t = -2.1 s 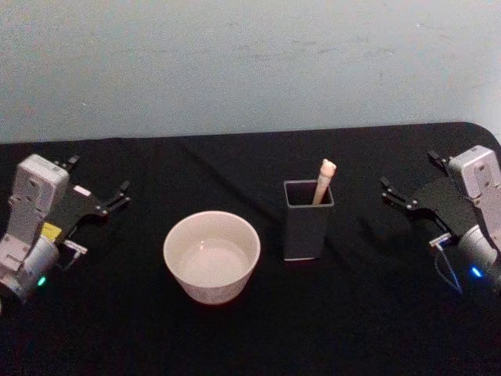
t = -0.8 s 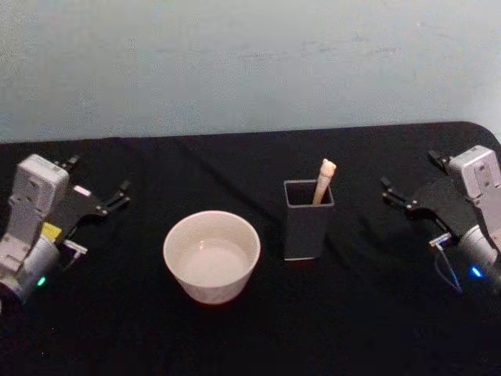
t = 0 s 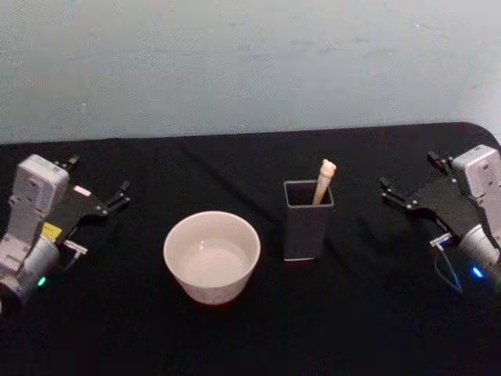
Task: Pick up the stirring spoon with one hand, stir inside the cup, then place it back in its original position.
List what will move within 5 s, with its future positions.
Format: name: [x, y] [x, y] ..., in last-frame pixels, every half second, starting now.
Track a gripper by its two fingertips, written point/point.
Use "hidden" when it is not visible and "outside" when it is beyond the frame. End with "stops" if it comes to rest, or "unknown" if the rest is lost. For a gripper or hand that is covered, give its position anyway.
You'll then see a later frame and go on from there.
metal spoon with beige handle: [316, 202] [316, 202] [316, 202] [316, 202] [316, 202] [316, 202] [316, 197] [315, 191] [314, 184] [311, 153] [288, 143]
robot's right gripper: [386, 182]/[431, 157] [369, 175]/[411, 153] [329, 189]/[365, 165] [309, 182]/[344, 161] [301, 179]/[335, 158] [303, 178]/[334, 159] [312, 172]/[327, 163] [317, 171]/[324, 166] [316, 149]/[324, 143] [323, 111]/[331, 105] [296, 100]/[304, 93]

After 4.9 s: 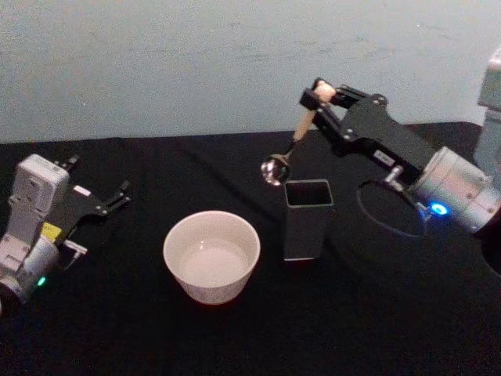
metal spoon with beige handle: [298, 136] [246, 172] [222, 204] [212, 221] [213, 224] [225, 224] [232, 235] [217, 245] [204, 226] [217, 215] [225, 226]
robot's right gripper: [309, 95]/[317, 87] [250, 134]/[257, 126] [220, 172]/[226, 162] [205, 192]/[211, 182] [204, 198]/[209, 188] [221, 197]/[226, 187] [232, 207]/[237, 196] [212, 218]/[217, 207] [199, 199]/[204, 189] [212, 187]/[218, 177] [224, 195]/[230, 184]

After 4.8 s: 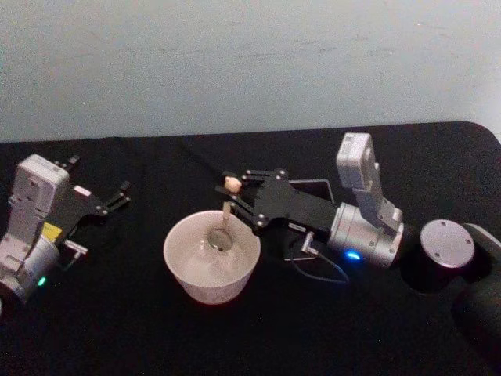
metal spoon with beige handle: [225, 217] [224, 239] [212, 232] [206, 224] [221, 223] [230, 224] [218, 233] [207, 241] [218, 223] [230, 227] [225, 245]
robot's right gripper: [221, 189]/[227, 179] [219, 212]/[224, 201] [197, 216]/[202, 205] [200, 196]/[206, 185] [217, 190]/[222, 180] [231, 197]/[236, 186] [219, 221]/[223, 209] [200, 212]/[206, 200] [213, 193]/[219, 183] [227, 197]/[233, 186] [220, 219]/[225, 208]

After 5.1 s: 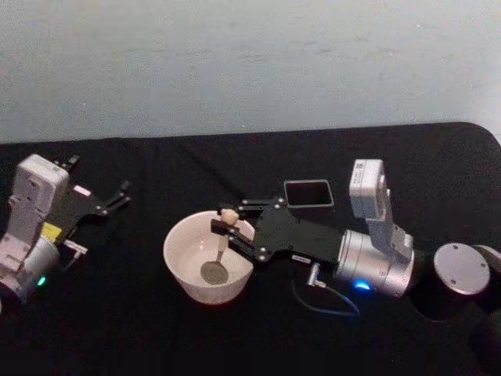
metal spoon with beige handle: [221, 249] [208, 235] [212, 221] [218, 217] [229, 192] [253, 162] [294, 146] [322, 152] [323, 165] [317, 182] [312, 196]
robot's right gripper: [216, 222]/[221, 210] [200, 210]/[205, 199] [206, 191]/[211, 181] [214, 189]/[220, 178] [225, 164]/[231, 153] [256, 128]/[263, 117] [306, 111]/[313, 100] [331, 124]/[338, 113] [328, 134]/[335, 124] [315, 156]/[322, 147] [308, 170]/[315, 162]

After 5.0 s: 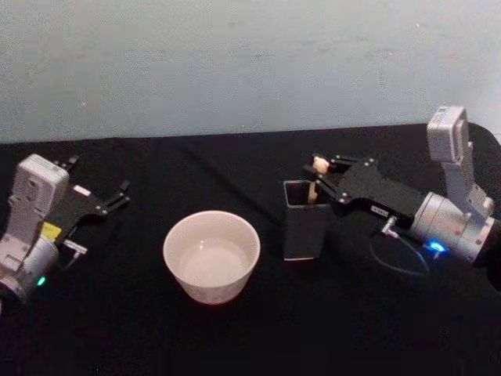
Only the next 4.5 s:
metal spoon with beige handle: [312, 196] [312, 203] [312, 205] [309, 208] [319, 203] stops
robot's right gripper: [308, 170]/[315, 162] [308, 178]/[314, 171] [308, 180]/[314, 173] [300, 186]/[318, 166] [295, 193]/[325, 160] [298, 181]/[329, 148] [355, 112]/[401, 92] [348, 161]/[391, 146] [339, 174]/[380, 158] [339, 173]/[381, 157]

